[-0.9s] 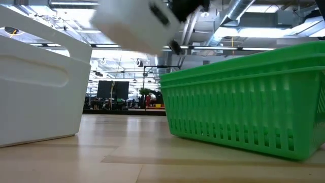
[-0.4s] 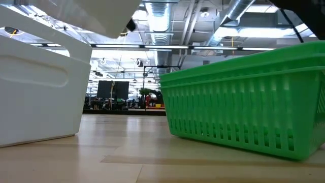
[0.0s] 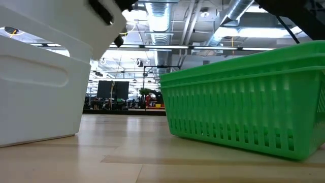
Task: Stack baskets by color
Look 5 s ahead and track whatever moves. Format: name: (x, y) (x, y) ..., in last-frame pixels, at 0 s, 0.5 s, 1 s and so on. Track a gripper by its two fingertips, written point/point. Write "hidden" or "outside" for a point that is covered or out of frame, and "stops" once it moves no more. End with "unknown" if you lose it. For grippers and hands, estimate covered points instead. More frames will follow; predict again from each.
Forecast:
white plastic basket: (65, 20) (60, 8) (45, 39) (52, 48) (58, 54) (61, 57) (59, 64) stops
white plastic basket: (20, 79) (20, 79) (28, 79) (43, 77) (54, 76) (59, 76) stops
black robot gripper: (90, 3)/(88, 2) outside (64, 1)/(62, 1) (91, 7)/(88, 7) (111, 11)/(107, 11) (114, 14)/(108, 13) (114, 17)/(97, 13) outside outside outside outside

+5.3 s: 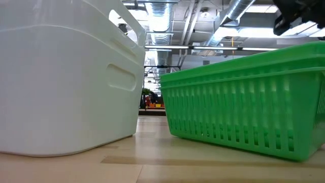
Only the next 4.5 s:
black robot gripper: (277, 34)/(320, 27) (258, 27)/(266, 19) (255, 41)/(262, 34) (255, 45)/(261, 39) stops

